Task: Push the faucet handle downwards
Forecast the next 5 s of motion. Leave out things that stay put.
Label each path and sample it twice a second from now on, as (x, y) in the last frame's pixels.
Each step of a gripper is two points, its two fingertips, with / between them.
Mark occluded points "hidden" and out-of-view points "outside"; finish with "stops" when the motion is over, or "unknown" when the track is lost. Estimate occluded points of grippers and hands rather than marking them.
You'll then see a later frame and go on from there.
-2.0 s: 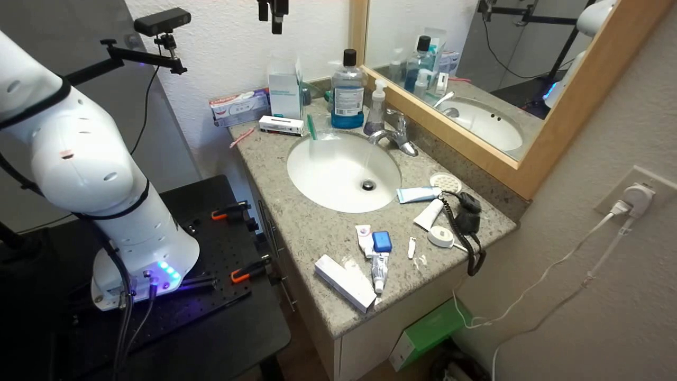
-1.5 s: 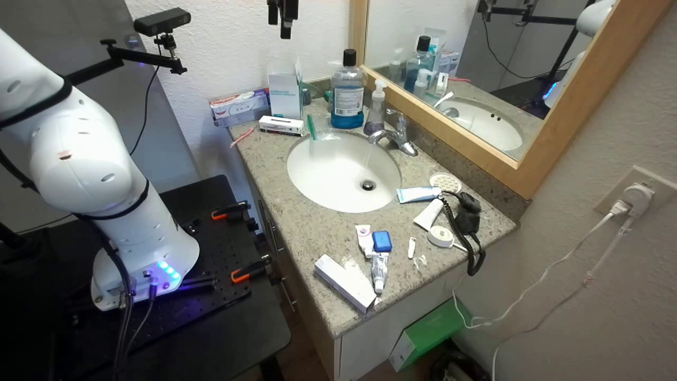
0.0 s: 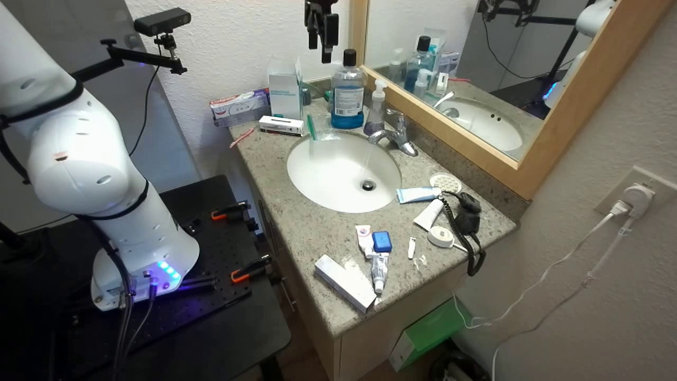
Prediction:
gripper: (327, 62)/(314, 49) (344, 79)/(330, 64) (352, 89)/(343, 79) (363, 91)/(362, 90) (363, 92)/(363, 92) (363, 96)/(363, 95) (373, 96)/(372, 96) (382, 102)/(382, 102) (393, 102)/(393, 102) (398, 103)/(397, 103) (397, 108)/(397, 108)

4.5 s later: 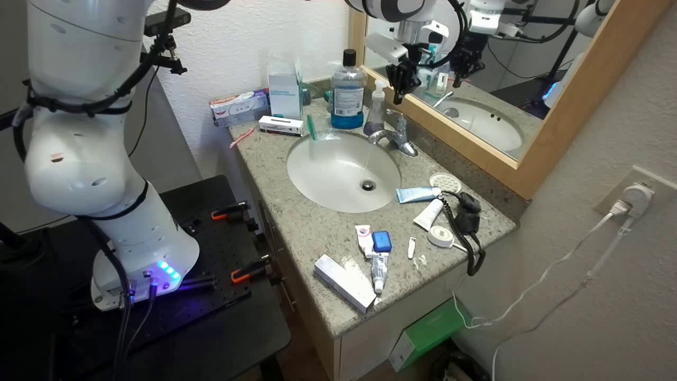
gripper: (398, 103)/(398, 103) (397, 108)/(397, 108) (395, 109)/(395, 109) (393, 109)/(393, 109) (393, 110)/(392, 110) (392, 114)/(391, 113) (390, 119)/(389, 119) (388, 117)/(388, 116) (380, 100)/(380, 100) (365, 102)/(365, 102) (341, 103)/(341, 103)

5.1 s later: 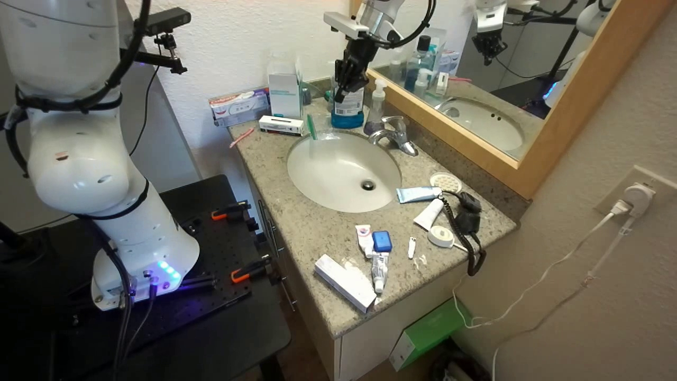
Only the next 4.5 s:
gripper: (338, 103)/(338, 103) (324, 106)/(324, 106) (323, 106)/(323, 106) (323, 110)/(323, 110) (317, 121)/(317, 121) (312, 128)/(312, 128) (312, 133)/(312, 133) stops

